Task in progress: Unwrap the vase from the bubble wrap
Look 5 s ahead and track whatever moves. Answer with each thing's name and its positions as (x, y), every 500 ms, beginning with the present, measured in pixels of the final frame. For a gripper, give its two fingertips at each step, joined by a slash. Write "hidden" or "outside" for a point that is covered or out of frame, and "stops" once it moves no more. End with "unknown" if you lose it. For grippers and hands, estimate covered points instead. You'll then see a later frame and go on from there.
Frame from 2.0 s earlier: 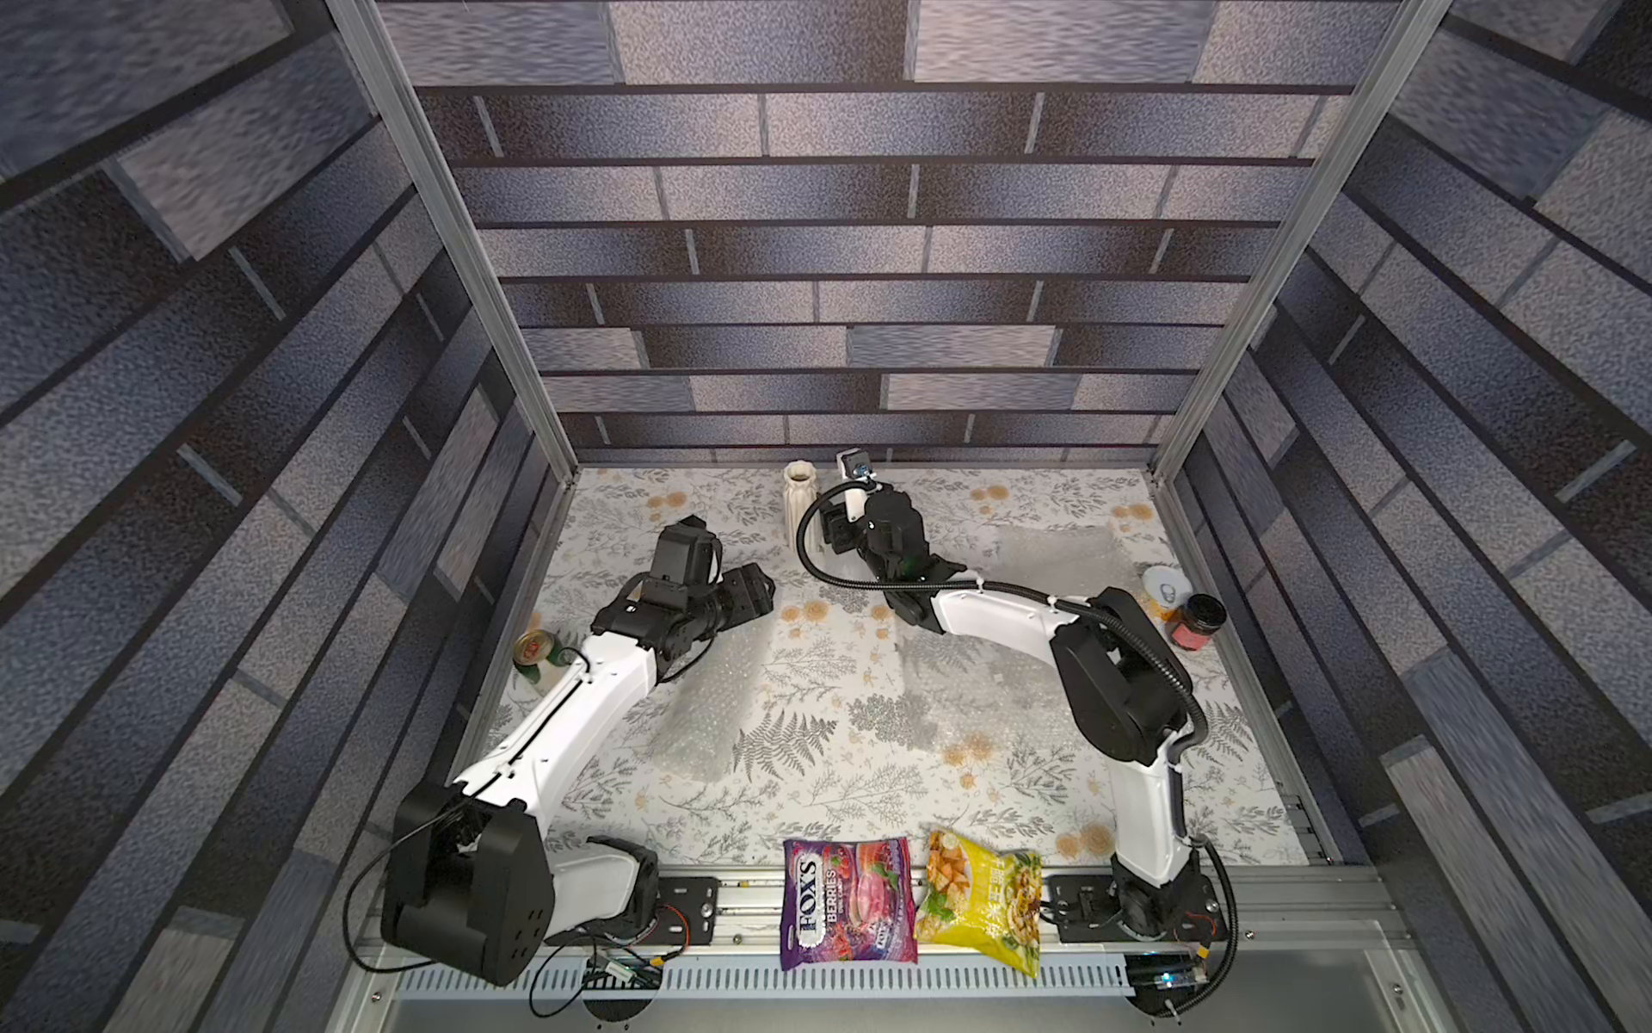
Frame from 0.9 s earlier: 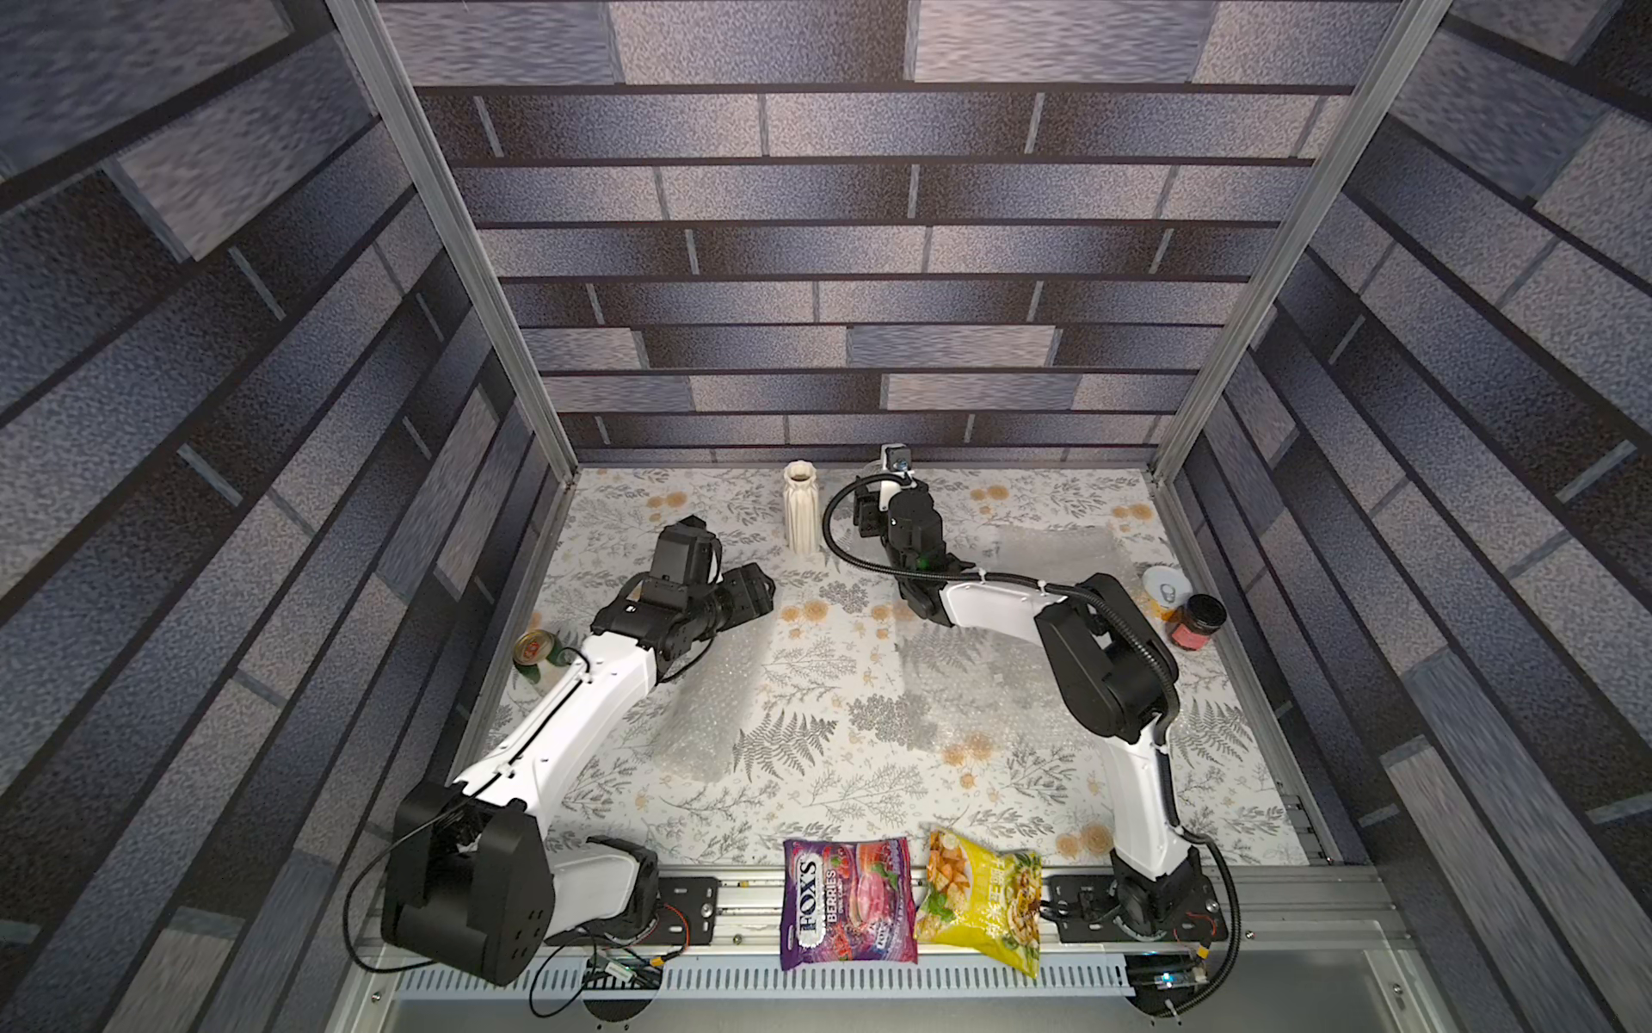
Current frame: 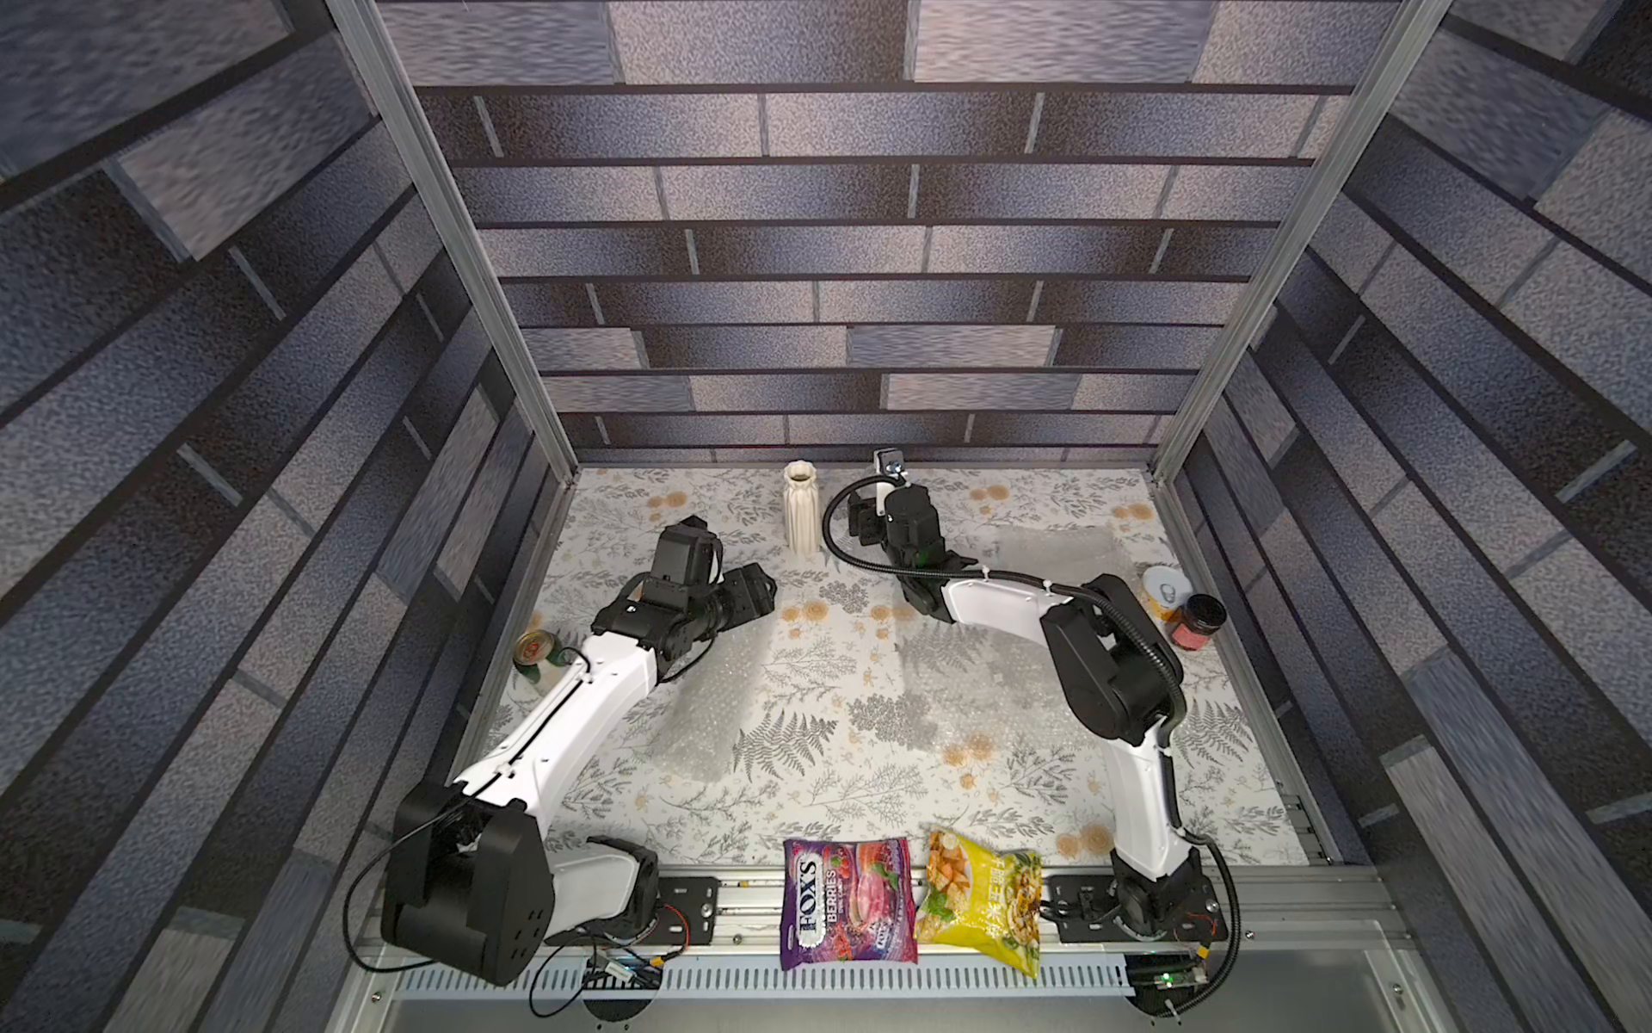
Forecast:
bubble wrap sheet: (715, 677) (715, 677) (715, 677) (715, 677) (738, 679) (737, 677) (738, 676) (769, 680) (780, 684) stops
robot's left gripper: (731, 605)/(775, 586) (730, 605)/(773, 587) (715, 637)/(747, 621) (693, 677)/(723, 659) (746, 665)/(776, 649) (726, 645)/(757, 628) (669, 700)/(694, 678) (727, 693)/(751, 674) (731, 694)/(756, 674) (732, 694)/(757, 674) (744, 687)/(769, 667)
robot's right gripper: (854, 490)/(899, 483) (854, 493)/(902, 484) (892, 497)/(945, 489) (931, 548)/(984, 540) (910, 619)/(956, 615) (857, 684)/(886, 685) (824, 676)/(854, 677) (822, 681)/(852, 682) (840, 731)/(866, 732) (821, 690)/(848, 686) (818, 677)/(846, 670)

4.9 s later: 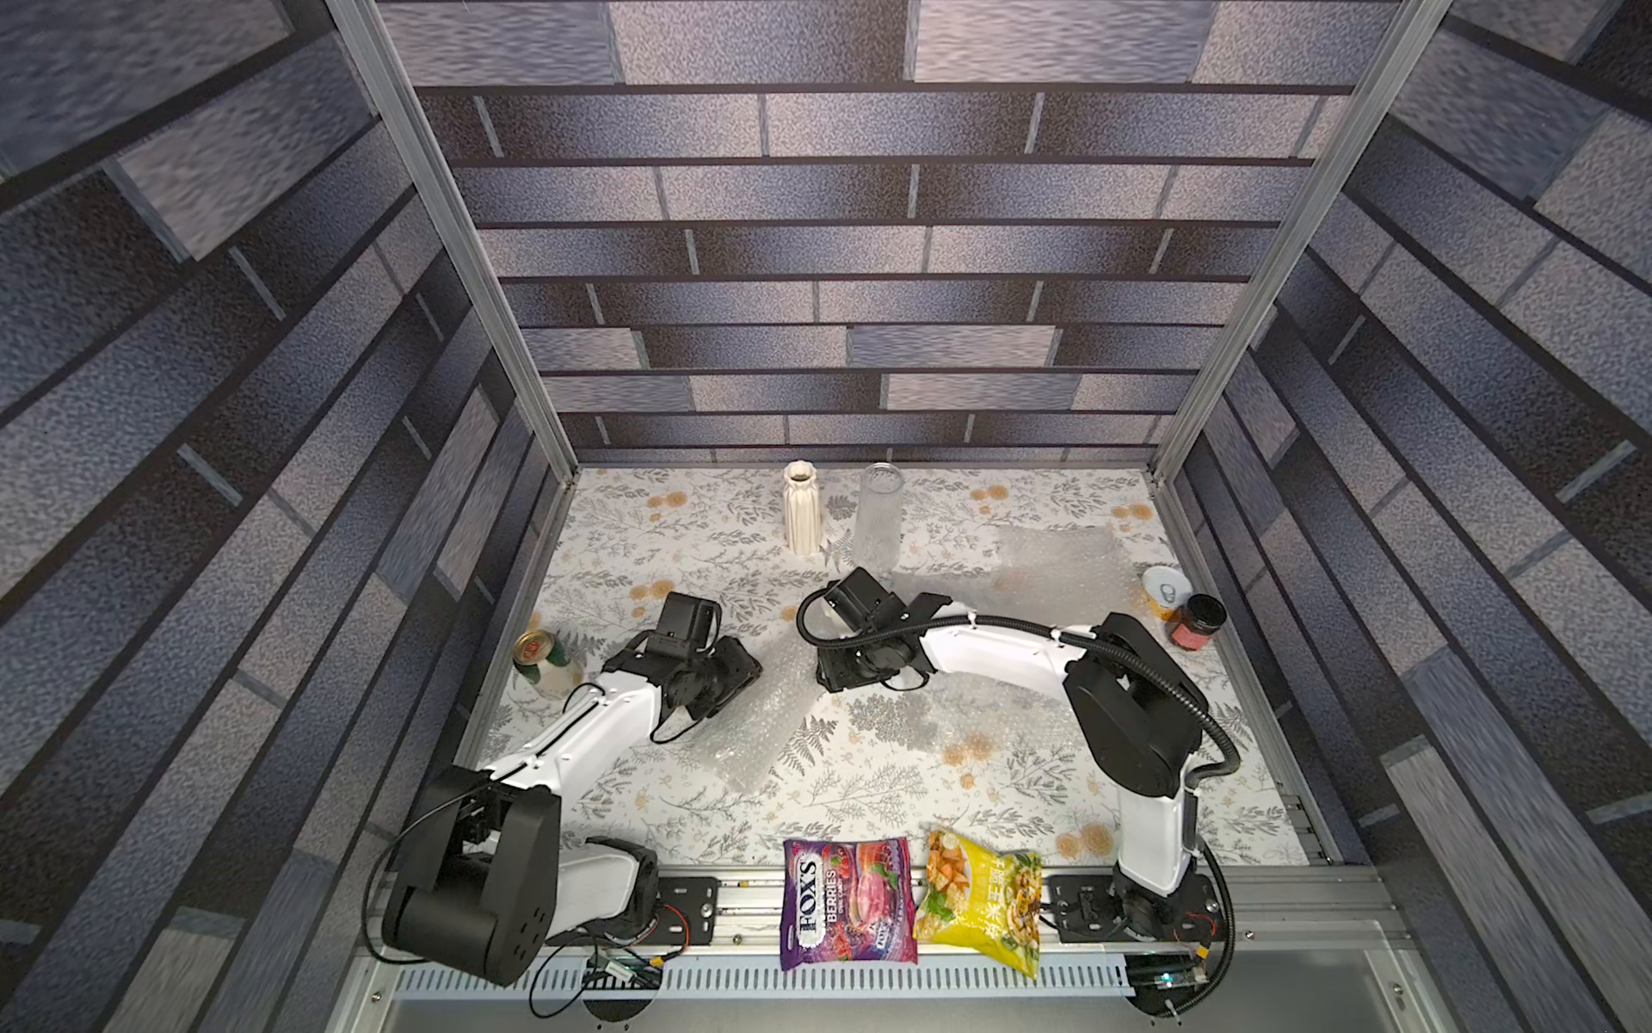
bubble wrap sheet: (782, 684) (798, 682) (834, 674) (854, 669) (850, 671) (849, 671) (849, 671) (853, 669) (859, 666) stops
robot's left gripper: (738, 690)/(762, 670) (772, 672)/(797, 653) (804, 667)/(828, 649) (811, 671)/(837, 654) (810, 669)/(837, 651) (811, 669)/(838, 651) (801, 668)/(841, 654) (784, 665)/(820, 660) (801, 660)/(838, 656) (817, 660)/(852, 656) (817, 660)/(852, 656)
robot's right gripper: (817, 679)/(845, 673) (830, 668)/(859, 661) (849, 649)/(878, 644) (866, 619)/(895, 611) (862, 641)/(879, 635) (847, 674)/(865, 667) (852, 679)/(871, 672) (863, 671)/(882, 664) (875, 670)/(894, 663) (877, 660)/(895, 655) (862, 639)/(875, 634)

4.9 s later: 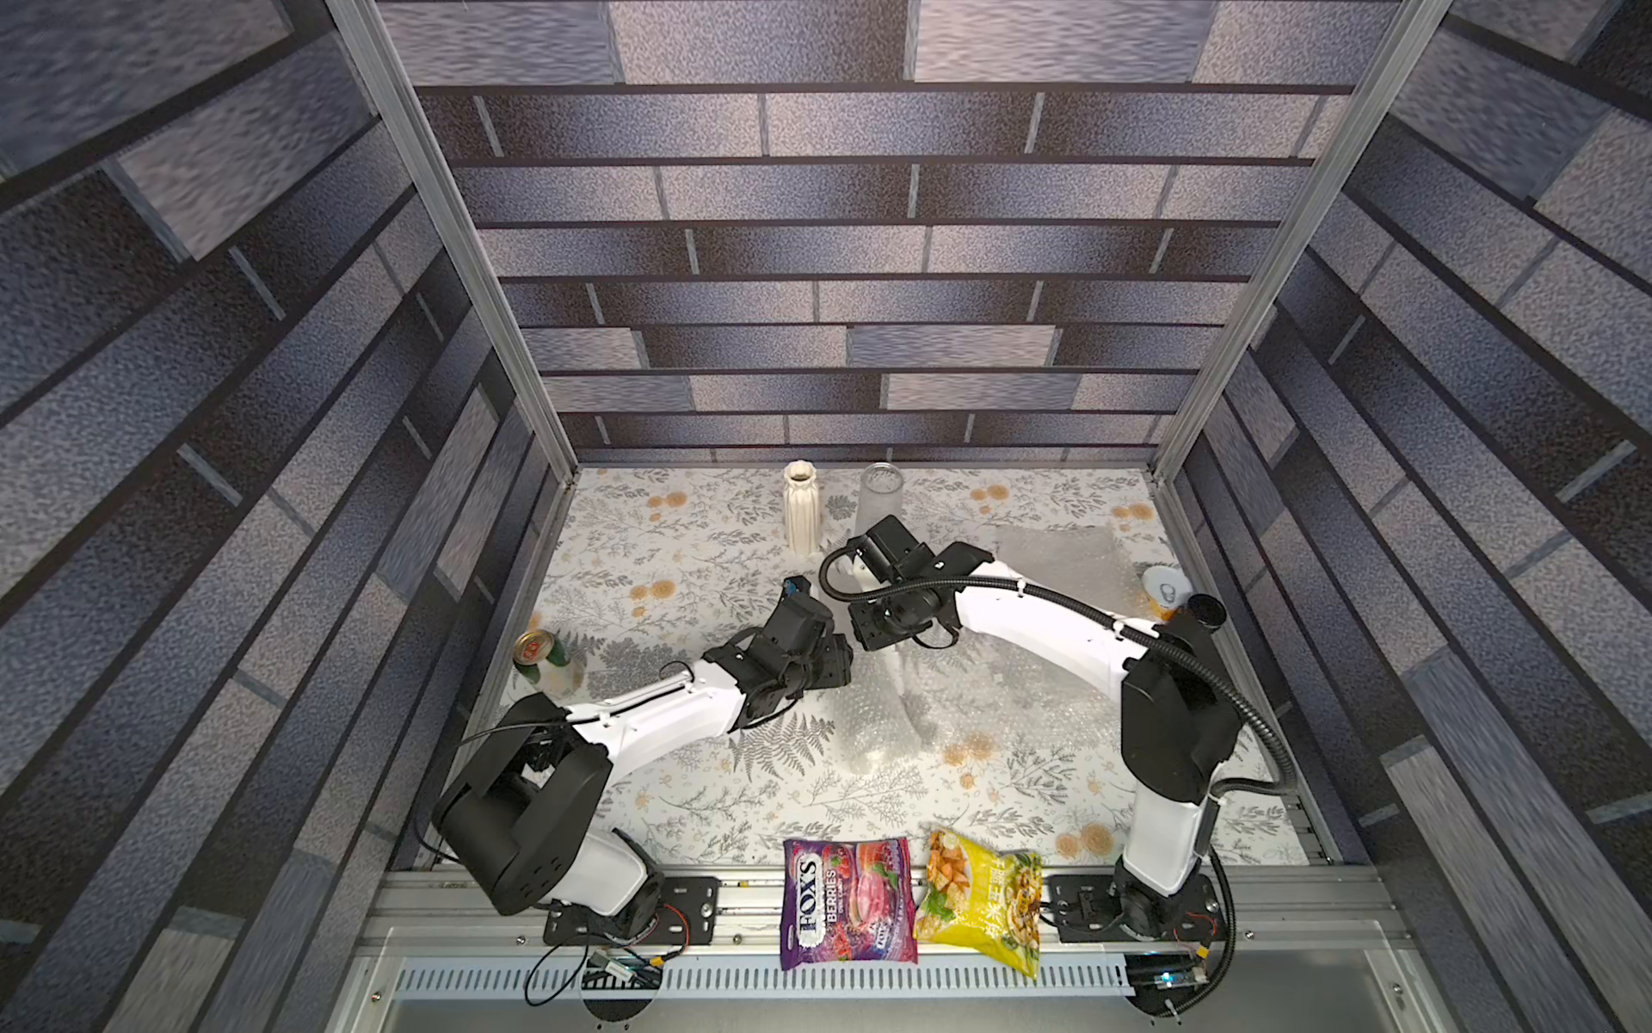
robot's right gripper: (859, 634)/(873, 629) (863, 643)/(876, 637) (874, 641)/(886, 635) (868, 624)/(880, 619) (874, 619)/(877, 617) (883, 620)/(885, 619) stops

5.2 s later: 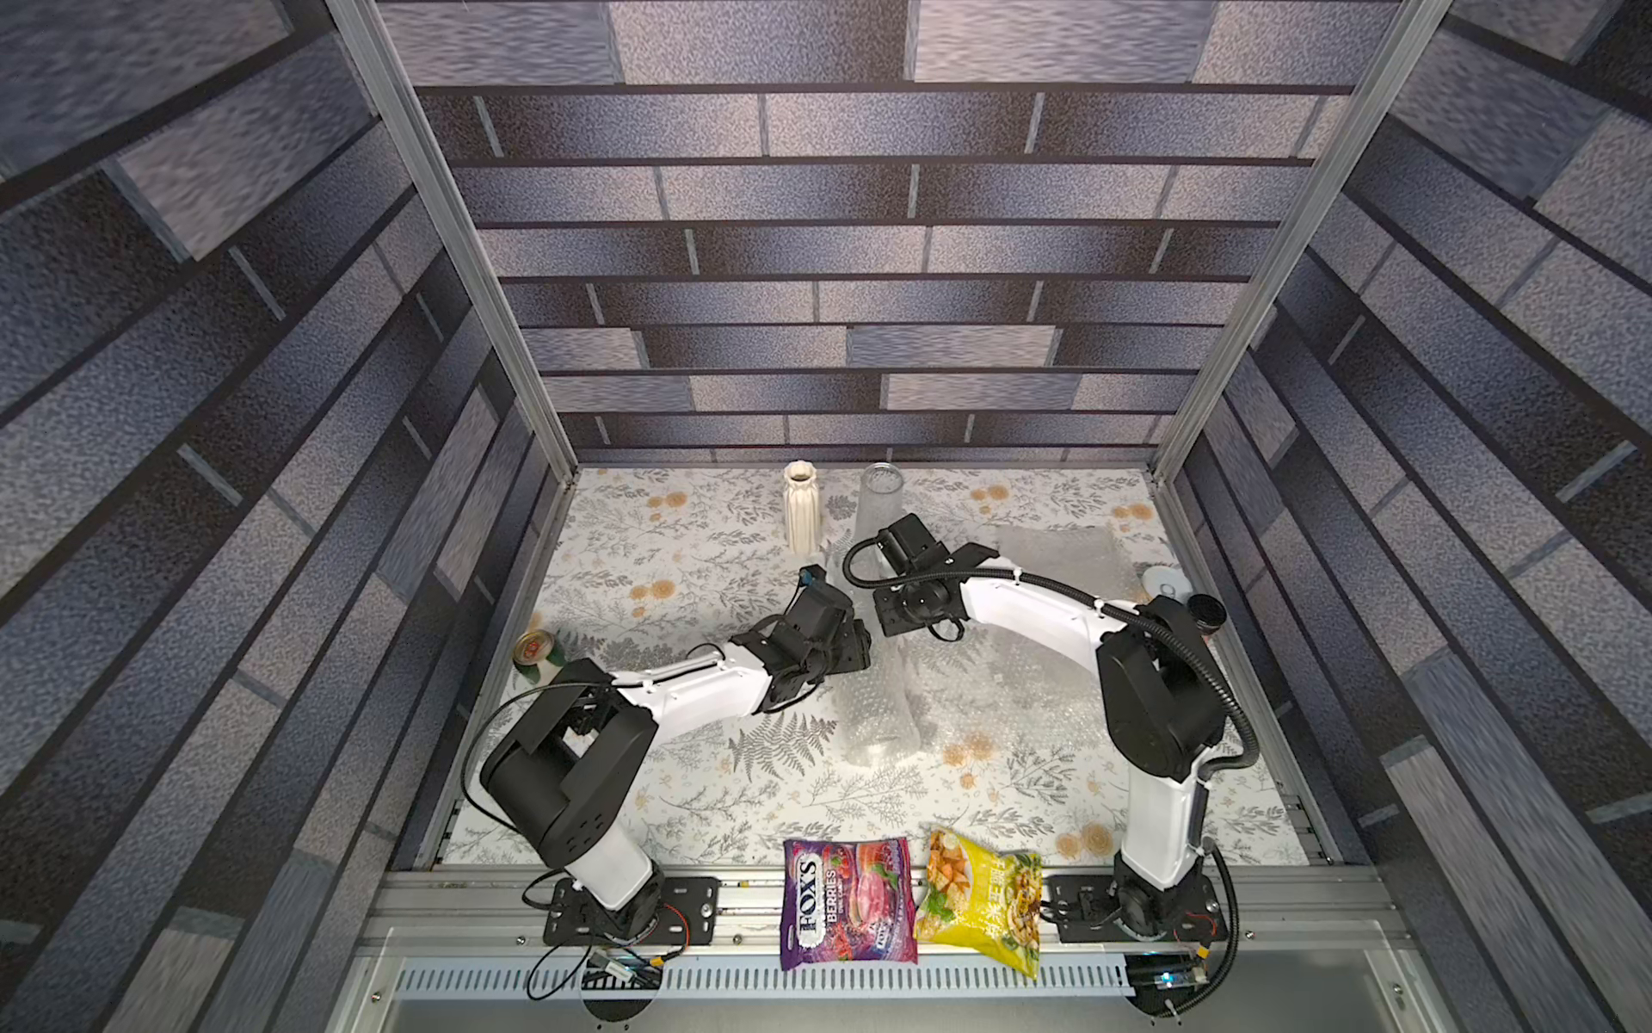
robot's left gripper: (830, 647)/(868, 641) (828, 649)/(865, 642) (826, 649)/(862, 642) (830, 650)/(867, 644) (830, 650)/(867, 644) (830, 651)/(867, 644) (830, 651)/(868, 645) (828, 658)/(869, 653) (832, 667)/(871, 664) (845, 691)/(883, 690) (851, 688)/(885, 686)
robot's right gripper: (895, 614)/(898, 613) (904, 614)/(906, 614) (910, 619)/(923, 617) (898, 636)/(917, 634) (903, 677)/(919, 673) (900, 693)/(915, 689) (906, 705)/(920, 701) (913, 707)/(920, 704) (910, 704)/(914, 703) (911, 702)/(914, 701) (922, 694)/(923, 694)

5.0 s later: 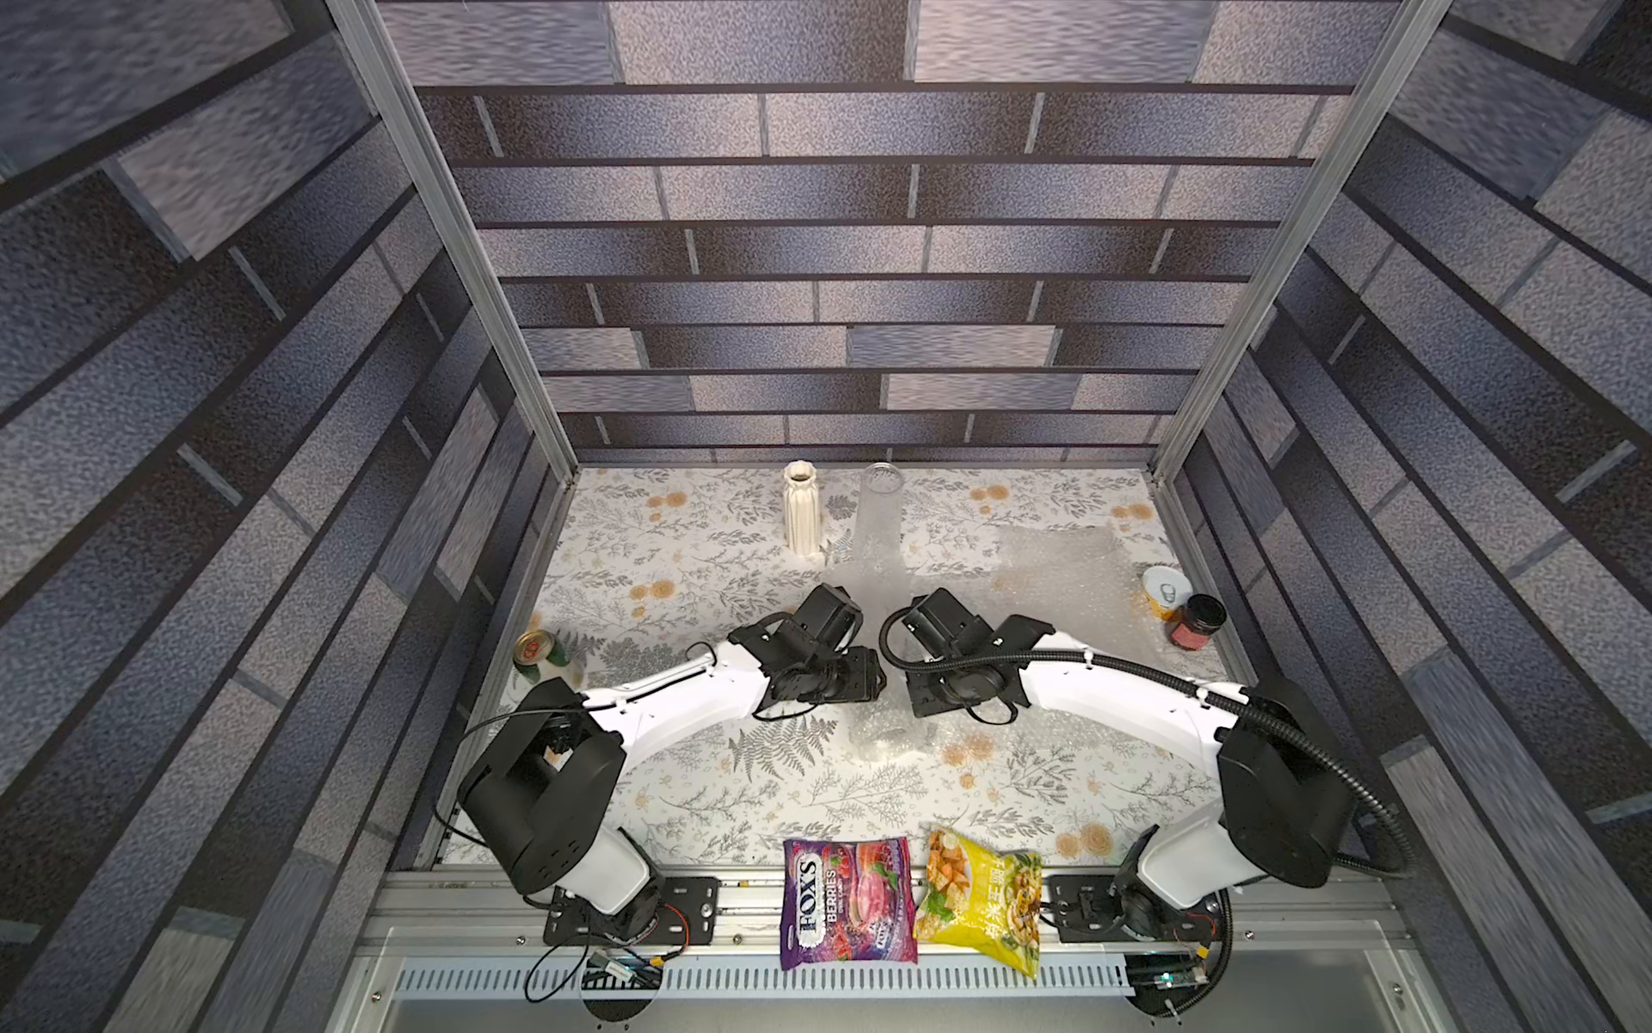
bubble wrap sheet: (883, 659) (888, 656) (896, 653) (899, 653) (901, 654) (901, 655) (901, 656) (914, 656) (923, 656) (933, 655) (945, 654)
robot's right gripper: (922, 694)/(923, 694) (936, 694)/(937, 694) (960, 704)/(961, 704) (961, 698)/(962, 698) (941, 695)/(978, 691) (931, 638)/(968, 640) (940, 638)/(942, 638) (972, 644)/(973, 644) (991, 653)/(993, 653) (1005, 647)/(1006, 647) (1017, 639)/(1018, 639)

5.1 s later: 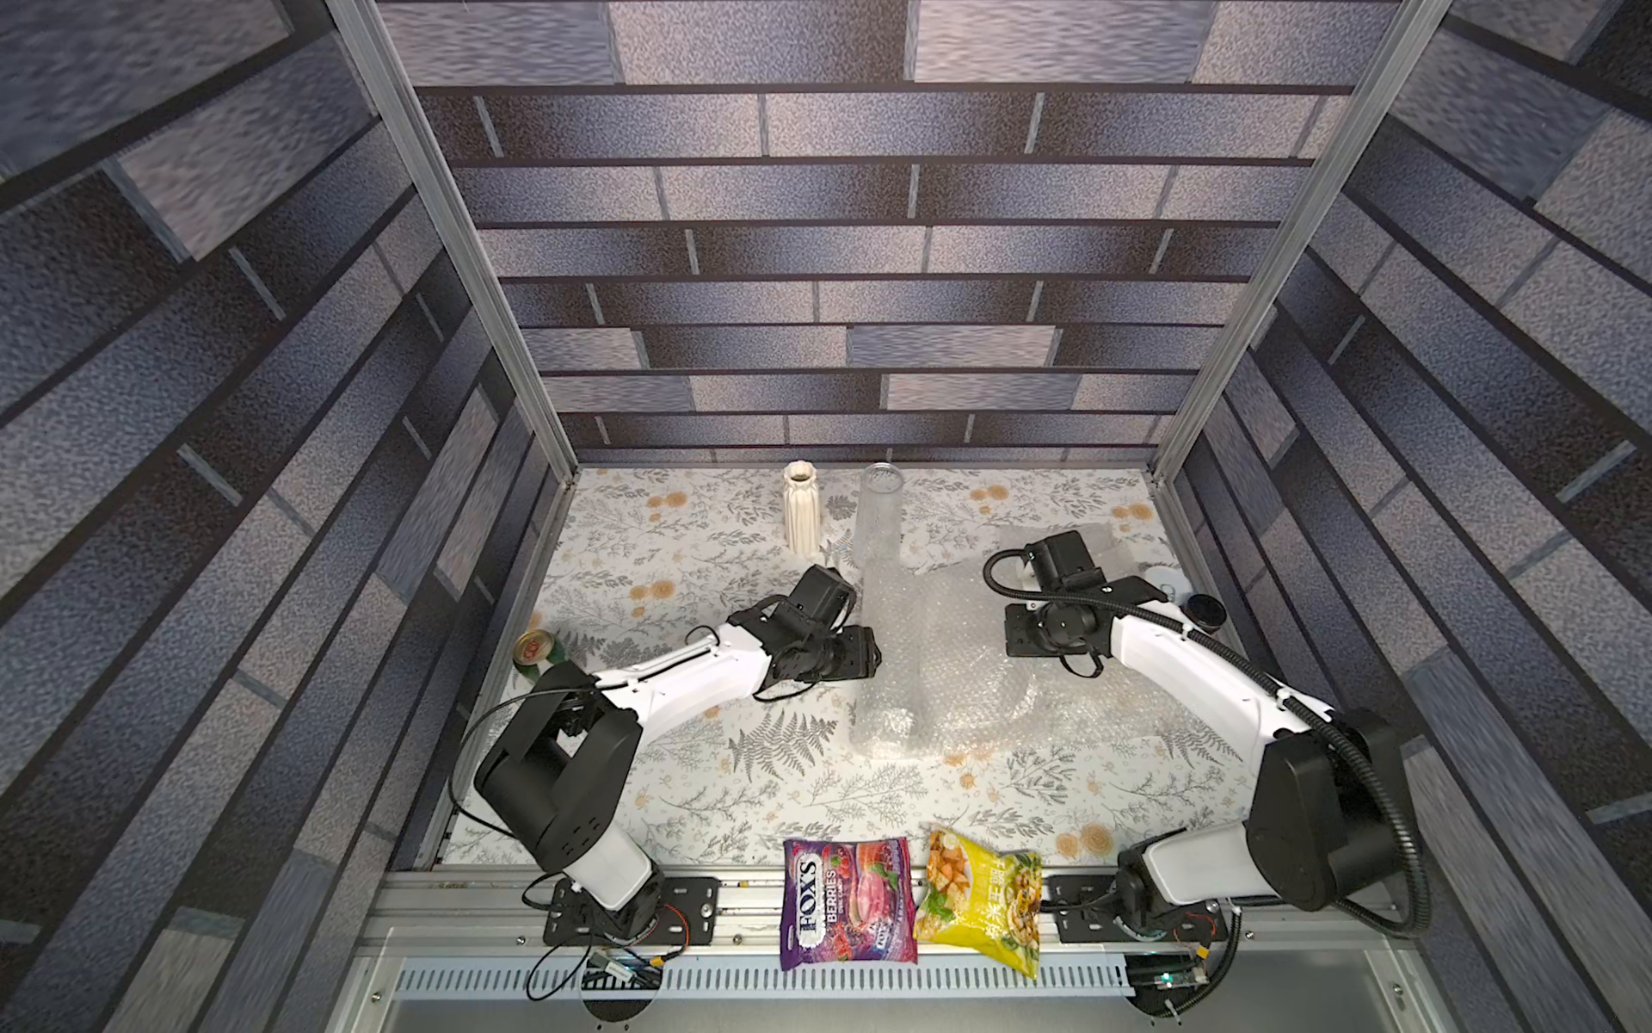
bubble wrap sheet: (947, 653) (963, 651) (959, 650) (959, 647) (971, 645) (994, 644) (1005, 647) stops
robot's left gripper: (843, 664)/(881, 660) (845, 666)/(883, 663) (855, 661)/(894, 658) (855, 660)/(894, 658) (854, 662)/(893, 660) (847, 657)/(886, 655) (820, 654)/(861, 650) (788, 638)/(836, 632) (757, 628)/(815, 621) (751, 626)/(809, 619) (743, 630)/(799, 622)
robot's right gripper: (1019, 638)/(1020, 638) (1034, 635)/(1035, 635) (1023, 623)/(1024, 623) (1019, 600)/(1020, 600) (1041, 614)/(1042, 614) (1063, 601)/(1064, 601) (1074, 605)/(1083, 607) (1067, 577)/(1109, 584) (942, 607)/(982, 608) (909, 600)/(954, 602) (903, 600)/(947, 601)

